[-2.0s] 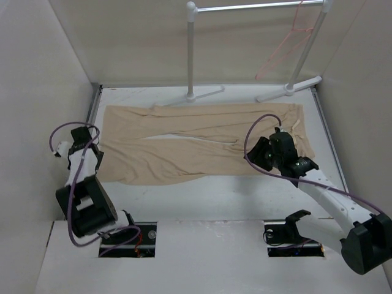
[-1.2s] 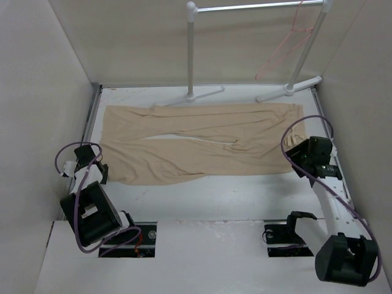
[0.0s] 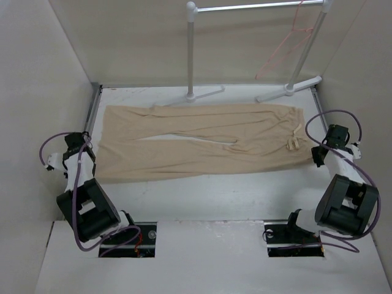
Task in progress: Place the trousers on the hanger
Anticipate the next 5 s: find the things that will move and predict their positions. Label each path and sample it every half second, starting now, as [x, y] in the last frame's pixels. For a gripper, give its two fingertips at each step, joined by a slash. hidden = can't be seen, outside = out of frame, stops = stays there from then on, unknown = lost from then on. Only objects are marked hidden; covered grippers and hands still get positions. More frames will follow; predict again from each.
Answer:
beige trousers: [205, 142] [205, 147] [206, 147] [206, 146] [206, 146] [206, 146] [206, 146] [205, 141] [203, 131] [206, 121] [206, 123]
robot's left gripper: [88, 177]/[88, 176] [80, 167]/[81, 166] [71, 126]/[72, 124] [104, 177]/[109, 169] [114, 189]/[117, 182] [117, 182]/[119, 176] [118, 176]/[118, 175] [100, 140]/[101, 138] [96, 115]/[97, 114] [100, 100]/[101, 99] [102, 110]/[108, 101]
robot's right gripper: [315, 158]/[315, 158] [316, 171]/[316, 171] [323, 143]/[323, 143] [311, 149]/[311, 149] [304, 150]/[304, 150] [298, 153]/[298, 153] [296, 153]/[296, 153] [300, 138]/[300, 138] [308, 112]/[308, 112] [301, 98]/[301, 98] [294, 98]/[299, 107]

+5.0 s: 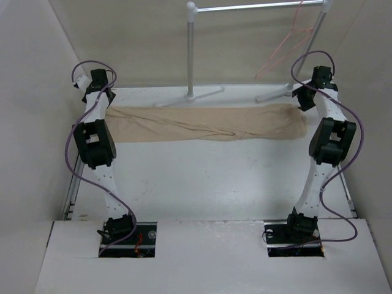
beige trousers: [206, 123] [206, 123] [206, 123] [207, 124] [207, 146] [207, 158] [207, 158] [207, 158] [208, 158] stops
robot's left gripper: [102, 110]/[108, 101] [113, 150]/[116, 140] [114, 134]/[116, 124] [114, 128]/[114, 126] [96, 160]/[97, 158] [93, 158]/[98, 147] [112, 145]/[119, 136] [115, 144]/[121, 135] [114, 148]/[120, 139] [107, 139]/[113, 131] [112, 139]/[113, 137]
robot's right gripper: [294, 98]/[299, 107] [291, 118]/[294, 122] [298, 130]/[304, 143] [298, 133]/[298, 133] [308, 156]/[308, 156] [313, 152]/[318, 165] [306, 129]/[314, 137] [300, 132]/[306, 138] [306, 134]/[306, 134] [317, 132]/[317, 132] [316, 130]/[316, 130]

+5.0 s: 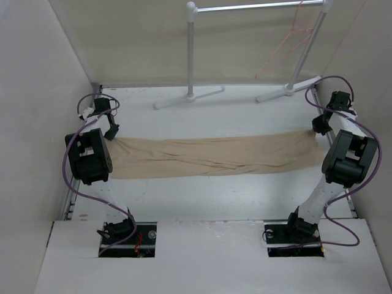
beige trousers: [211, 156] [209, 155] [208, 151] [208, 151] [208, 151] [214, 151] [235, 151] [222, 146] [209, 148] stops
robot's left gripper: [112, 138]/[113, 136] [107, 128]/[108, 126] [106, 132]/[110, 126] [147, 133]/[156, 127] [156, 147]/[165, 141] [152, 141]/[160, 135] [162, 122]/[172, 115] [118, 130]/[126, 120] [130, 139]/[137, 130] [146, 151]/[154, 144] [151, 145]/[153, 144]
robot's right gripper: [316, 130]/[316, 130] [315, 131]/[315, 131] [313, 124]/[317, 132] [311, 139]/[318, 154] [305, 147]/[308, 157] [324, 140]/[324, 141] [316, 98]/[317, 99] [179, 104]/[188, 106] [204, 125]/[212, 126] [253, 155]/[263, 159] [257, 154]/[266, 159]

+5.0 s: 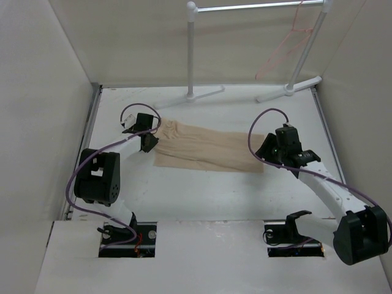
beige trousers: [206, 148] [205, 151] [201, 153] [200, 153] [189, 154] stops
pink wire hanger: [288, 45] [288, 45] [288, 45] [288, 45] [288, 45] [288, 45] [288, 45] [286, 42] [284, 54] [264, 115] [263, 138]
robot's left gripper: [151, 146]/[153, 144] [145, 156]/[148, 153] [135, 164]/[143, 156] [154, 149]/[160, 142] [141, 146]/[148, 138] [160, 129]/[166, 125] [174, 137]/[180, 134] [175, 139]/[181, 136] [184, 109]/[194, 104] [236, 106]/[248, 104] [260, 127]/[267, 127]
robot's right gripper: [256, 154]/[266, 159] [258, 159]/[270, 167] [256, 159]/[263, 164] [257, 162]/[258, 164] [245, 160]/[254, 165] [271, 78]/[271, 78] [273, 49]/[281, 56] [266, 49]/[266, 49] [264, 67]/[264, 67] [248, 132]/[248, 132] [249, 147]/[249, 147]

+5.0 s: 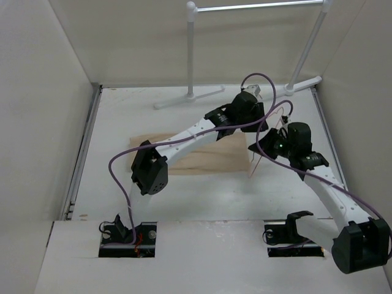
beige trousers: [189, 154] [189, 154] [189, 154] [190, 154] [194, 153] [200, 153] [205, 154] [205, 151] [209, 135] [218, 118] [224, 126]
pink wire hanger: [263, 138] [260, 157] [251, 159] [249, 157] [240, 155] [221, 154] [200, 154] [199, 147] [208, 118] [217, 100] [223, 105]
robot's left gripper: [260, 127]/[267, 127] [262, 142]/[264, 142] [245, 143]/[247, 142] [240, 143]/[241, 143] [236, 143]/[238, 143] [204, 142]/[205, 141] [191, 141]/[193, 141] [192, 136]/[194, 136] [199, 99]/[201, 98] [212, 79]/[215, 78] [219, 87]/[222, 87]
robot's right gripper: [249, 147]/[249, 147] [257, 160]/[261, 164] [260, 154]/[262, 156] [246, 146]/[250, 150] [244, 150]/[244, 150] [258, 142]/[258, 142] [259, 148]/[260, 148] [257, 146]/[261, 151] [257, 124]/[266, 131] [231, 97]/[241, 96] [207, 114]/[212, 114]

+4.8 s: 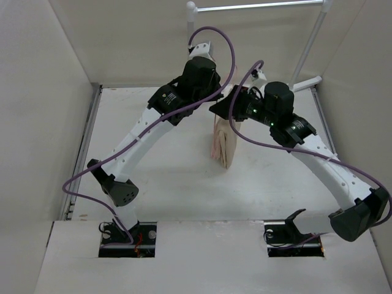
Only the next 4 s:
beige trousers: [225, 130] [221, 119] [221, 109] [255, 86] [279, 81] [278, 79] [281, 81] stops
pink wire hanger: [223, 107] [222, 102] [230, 85] [270, 52] [292, 46] stops
robot's left gripper: [219, 87]/[221, 87] [217, 85]/[222, 84] [185, 73]/[199, 68] [161, 107]/[173, 101] [162, 114]/[174, 107] [164, 115]/[176, 108] [165, 116]/[176, 109] [174, 121]/[186, 115] [188, 142]/[201, 138]
robot's right gripper: [210, 108]/[219, 108] [209, 116]/[209, 116] [219, 87]/[219, 87] [259, 44]/[259, 44] [282, 43]/[282, 43] [282, 41]/[286, 49] [281, 45]/[289, 60] [291, 79]/[300, 95] [283, 134]/[293, 150]

